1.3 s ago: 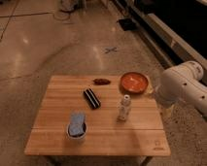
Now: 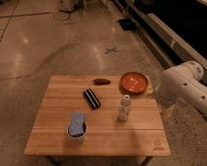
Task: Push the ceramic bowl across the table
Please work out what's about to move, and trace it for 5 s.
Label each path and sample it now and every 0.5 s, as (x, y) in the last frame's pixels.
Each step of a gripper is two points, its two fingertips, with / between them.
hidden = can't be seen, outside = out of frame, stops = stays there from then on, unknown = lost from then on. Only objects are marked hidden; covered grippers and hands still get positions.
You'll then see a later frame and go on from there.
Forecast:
robot's right gripper: (162, 115)/(143, 96) (162, 115)/(143, 96) (162, 110)/(143, 92) (158, 96)/(140, 83) (149, 93)/(133, 81) (145, 93)/(131, 81) (145, 97)/(132, 85) (145, 98)/(131, 87) (146, 100)/(131, 90) (146, 102)/(130, 93) (144, 104)/(126, 96)

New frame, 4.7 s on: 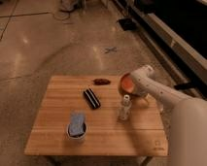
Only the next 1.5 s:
orange ceramic bowl: (134, 84) (132, 88) (131, 92) (130, 95)
robot's right gripper: (145, 103)/(129, 94) (142, 106)/(125, 98) (143, 109)/(124, 102) (143, 110)/(124, 104)

